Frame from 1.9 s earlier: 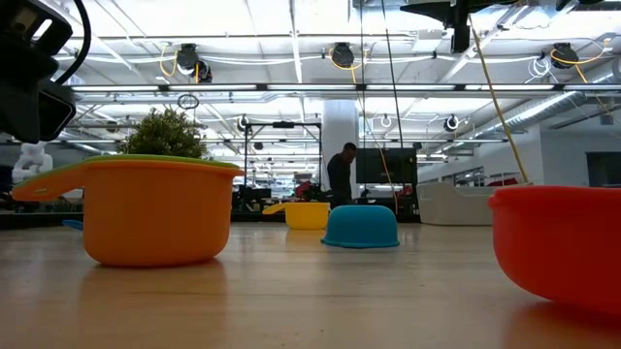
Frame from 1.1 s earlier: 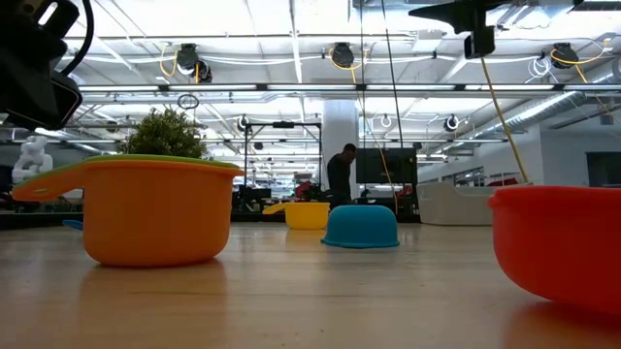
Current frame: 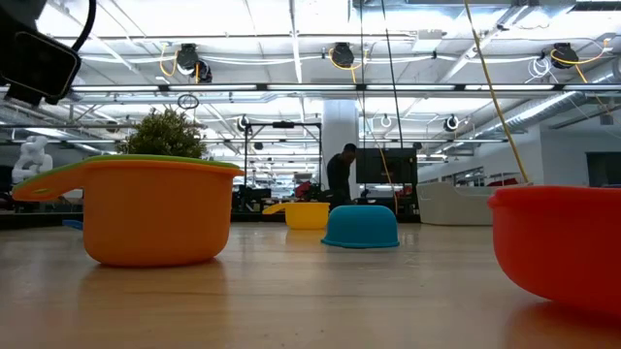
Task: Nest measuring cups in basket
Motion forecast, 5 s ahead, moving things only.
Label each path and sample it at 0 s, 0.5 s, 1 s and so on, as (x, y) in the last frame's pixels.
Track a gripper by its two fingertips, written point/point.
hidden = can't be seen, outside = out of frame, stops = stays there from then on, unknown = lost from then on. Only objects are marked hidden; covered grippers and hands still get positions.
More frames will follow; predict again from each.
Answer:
robot's left gripper: outside/(11, 26) outside (34, 43)/outside (114, 0)/outside outside outside outside outside outside outside outside

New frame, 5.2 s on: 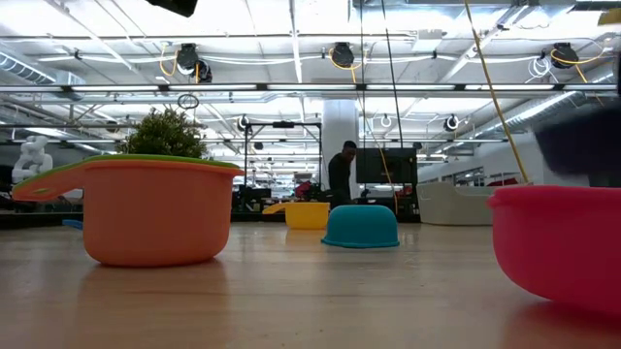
navy blue measuring cup: (589, 142) (484, 3) hidden hidden hidden hidden hidden hidden hidden hidden hidden

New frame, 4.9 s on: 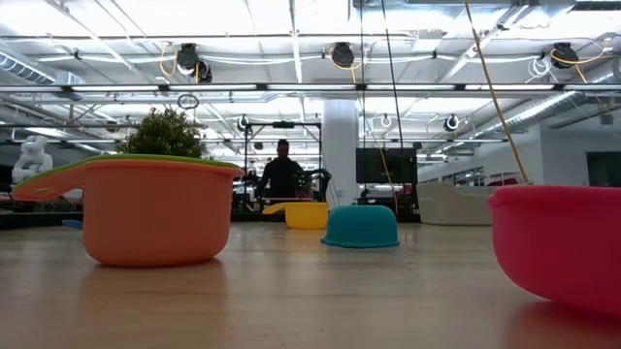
navy blue measuring cup: hidden hidden hidden hidden hidden hidden hidden (148, 83) (162, 103) (168, 114) (173, 123)
robot's left gripper: outside outside outside outside outside outside outside outside (95, 16)/(96, 14) (80, 11)/(80, 9) (88, 17)/(88, 15)

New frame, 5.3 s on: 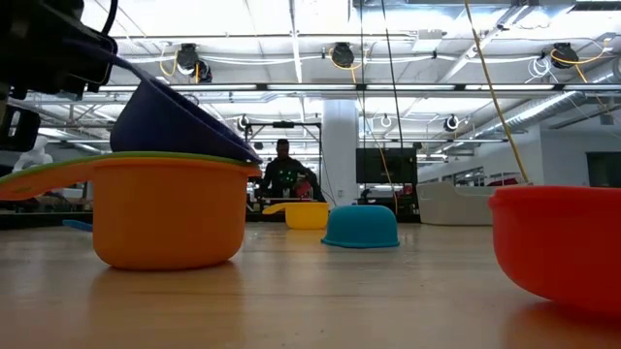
navy blue measuring cup: (176, 129) (168, 150) (161, 170) (156, 184) stops
robot's left gripper: (84, 59)/(88, 42) (56, 81)/(69, 42) outside/(2, 14) outside outside outside (134, 43)/outside (113, 132)/(75, 70) (105, 156)/(55, 96) (70, 202)/outside (51, 252)/outside

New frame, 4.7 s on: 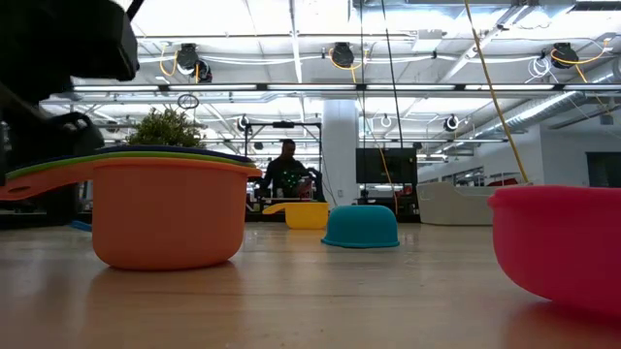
orange measuring cup: (158, 209) (158, 209) (179, 206) stops
green measuring cup: (156, 195) (156, 195) (176, 193) stops
navy blue measuring cup: (156, 184) (156, 184) (174, 184) stops
robot's left gripper: (68, 223)/outside (41, 251)/outside (38, 241)/(17, 231) (30, 252)/outside outside outside outside outside outside outside outside

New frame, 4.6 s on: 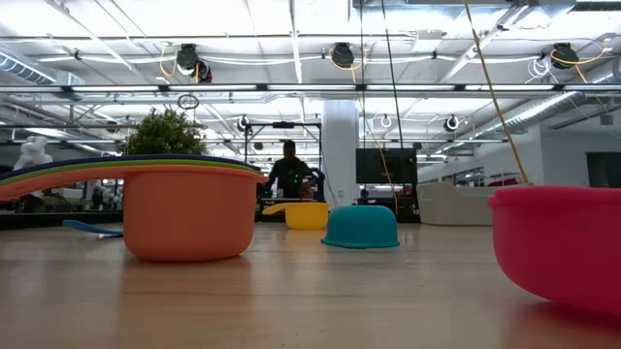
robot's left gripper: outside outside (91, 109)/(90, 113) (170, 105)/(171, 111) (205, 125)/(205, 130) (234, 137)/(235, 141) (245, 145)/(245, 148) (246, 149)/(246, 151) (241, 154)/(241, 156) (237, 159)/(237, 160) (237, 159)/(236, 161)
robot's right gripper: outside outside (379, 59)/(379, 57) (365, 109)/(367, 98) (349, 141)/(350, 129) (342, 155)/(343, 144) (333, 208)/(331, 189) (334, 210)/(330, 196) (329, 206)/(324, 192) (324, 214)/(320, 204) (321, 210)/(321, 210)

